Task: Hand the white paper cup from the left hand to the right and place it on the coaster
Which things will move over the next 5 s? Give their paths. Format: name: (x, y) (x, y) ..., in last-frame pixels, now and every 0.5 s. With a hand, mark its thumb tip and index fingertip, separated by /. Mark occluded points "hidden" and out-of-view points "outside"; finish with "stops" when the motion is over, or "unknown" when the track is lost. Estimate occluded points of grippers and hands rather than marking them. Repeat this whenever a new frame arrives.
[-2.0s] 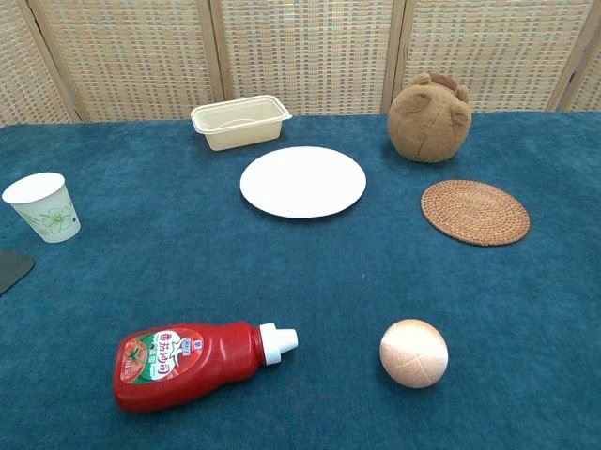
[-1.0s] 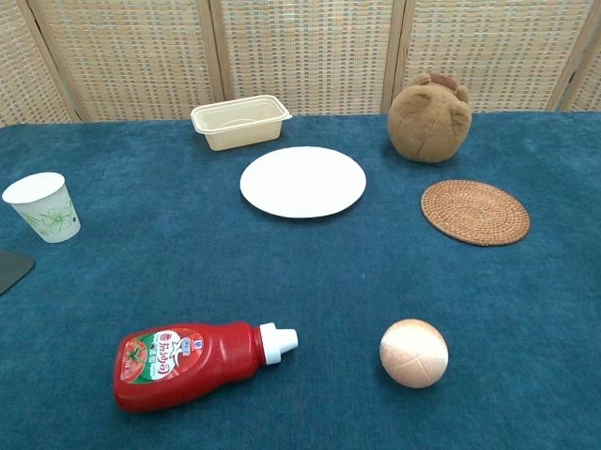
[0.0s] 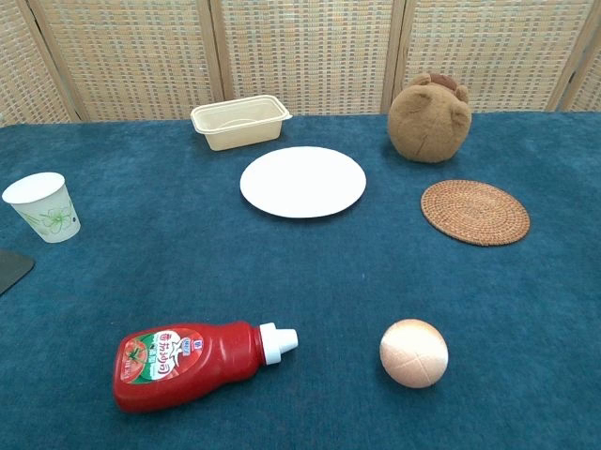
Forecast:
white paper cup: (44, 207) (44, 207) (44, 207) (43, 210) (47, 192) (149, 166) (249, 188) (300, 226) (304, 234) stops
left robot hand: outside (2, 209)/(55, 137) (22, 233)/(71, 179) (33, 225)/(62, 184) (40, 204)/(65, 165) (138, 181)/(170, 138) (237, 205)/(272, 159) (282, 231)/(329, 172) (275, 236)/(329, 155) (132, 177)/(187, 68) outside

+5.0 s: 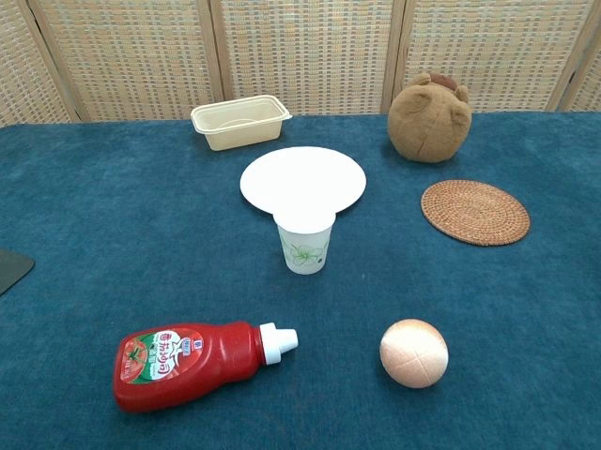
white paper cup: (304, 234) (304, 234) (304, 234) (304, 234) (304, 234) (307, 237) (332, 208) (439, 176) (482, 175) (481, 178) (482, 180)
right robot hand: outside (471, 203)/(404, 74) (376, 237)/(313, 144) (329, 243)/(278, 170) (328, 249)/(286, 190) (326, 253)/(298, 205) (348, 223)/(324, 177) (453, 190)/(433, 145) (493, 188)/(480, 146) (495, 195)/(472, 147) (536, 195)/(506, 123)

